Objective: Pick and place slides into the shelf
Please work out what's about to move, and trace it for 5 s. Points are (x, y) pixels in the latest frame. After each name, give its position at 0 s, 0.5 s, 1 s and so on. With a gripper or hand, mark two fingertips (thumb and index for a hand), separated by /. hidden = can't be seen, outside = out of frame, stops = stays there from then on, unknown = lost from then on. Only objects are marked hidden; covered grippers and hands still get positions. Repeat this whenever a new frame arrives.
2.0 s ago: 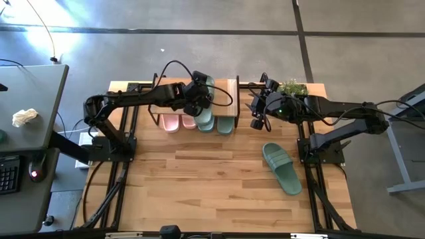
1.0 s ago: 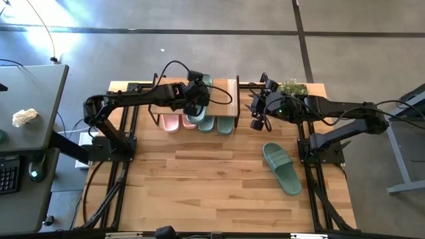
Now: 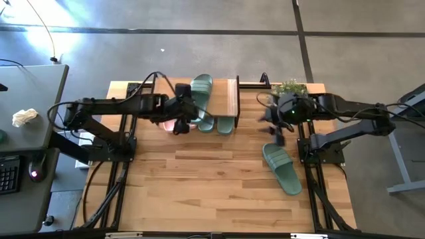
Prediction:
green slide sandal: (282, 168) (282, 168) (282, 168) (281, 167) (280, 167) (275, 166) (264, 164) (250, 132) (231, 97) (223, 88) (224, 90)
robot's left gripper: (195, 101)/(195, 110) (198, 120)/(196, 129) (197, 126)/(195, 135) (197, 126)/(194, 136) (196, 126)/(194, 136) (196, 126)/(194, 136) (196, 126)/(194, 136) (196, 127)/(194, 137) (188, 124)/(186, 134) (182, 116)/(180, 127) (182, 114)/(180, 125)
robot's right gripper: (258, 130)/(257, 121) (286, 149)/(286, 142) (283, 167)/(284, 160) (285, 166)/(287, 159) (283, 161)/(285, 155) (280, 158)/(281, 157) (271, 157)/(271, 157) (259, 120)/(259, 120) (238, 78)/(238, 78) (226, 76)/(226, 76) (232, 77)/(232, 77)

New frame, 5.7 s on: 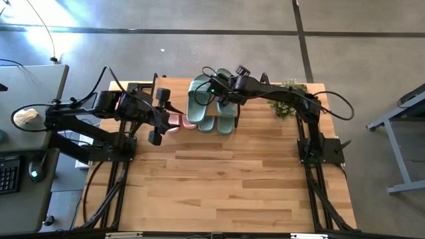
robot's left gripper: (183, 114)/(181, 125) (183, 114)/(181, 125) (183, 114)/(181, 125) (185, 117)/(182, 127) (189, 105)/(188, 114) (195, 90)/(195, 99) (199, 85)/(198, 93) (199, 88)/(199, 89) (197, 84)/(197, 85) (198, 82)/(198, 82) (200, 85)/(200, 85)
robot's right gripper: (231, 81)/(231, 81) (230, 83)/(232, 81) (229, 85)/(232, 80) (228, 86)/(233, 79) (227, 90)/(231, 82) (234, 87)/(239, 79) (251, 84)/(259, 76) (260, 87)/(268, 79) (263, 87)/(271, 80) stops

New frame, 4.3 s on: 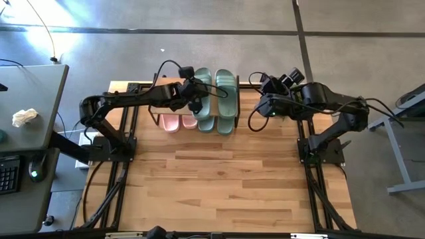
robot's left gripper: (198, 82)/(198, 82) (199, 82)/(199, 83) (201, 83)/(201, 83) (203, 83)/(203, 83) (203, 82)/(204, 85) (203, 80)/(204, 87) (201, 81)/(203, 89) (208, 90)/(208, 99) (208, 100)/(207, 110) (194, 120)/(194, 121) (178, 133)/(178, 134)
robot's right gripper: (264, 87)/(272, 79) (264, 87)/(272, 79) (264, 87)/(272, 80) (264, 87)/(272, 80) (263, 89)/(271, 81) (264, 89)/(271, 81) (264, 89)/(271, 81) (263, 92)/(270, 84) (270, 94)/(273, 91) (286, 102)/(286, 102) (267, 149)/(267, 149)

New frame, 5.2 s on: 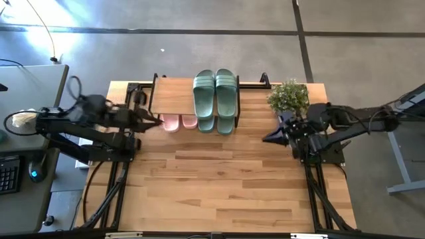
robot's left gripper: (167, 124)/(167, 124) (136, 112)/(136, 112) (121, 105)/(121, 105) (109, 101)/(109, 101) (114, 103)/(114, 104) (138, 116)/(138, 117) (151, 124)/(151, 124) (158, 131)/(158, 132) (167, 142)/(167, 142) stops
robot's right gripper: (263, 142)/(263, 142) (295, 112)/(295, 112) (305, 108)/(305, 108) (310, 110)/(310, 110) (308, 111)/(308, 111) (289, 123)/(289, 123) (281, 127)/(281, 127) (279, 129)/(279, 129) (272, 135)/(272, 135) (268, 132)/(268, 132) (268, 130)/(268, 130)

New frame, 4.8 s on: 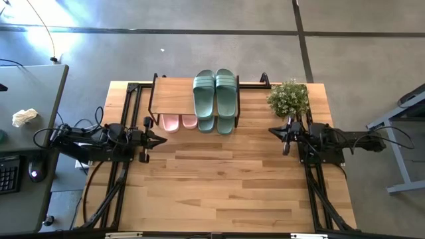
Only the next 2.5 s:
human hand: outside outside outside (0, 210)/(3, 200) (11, 192)/(19, 179) (19, 179)/(31, 163)

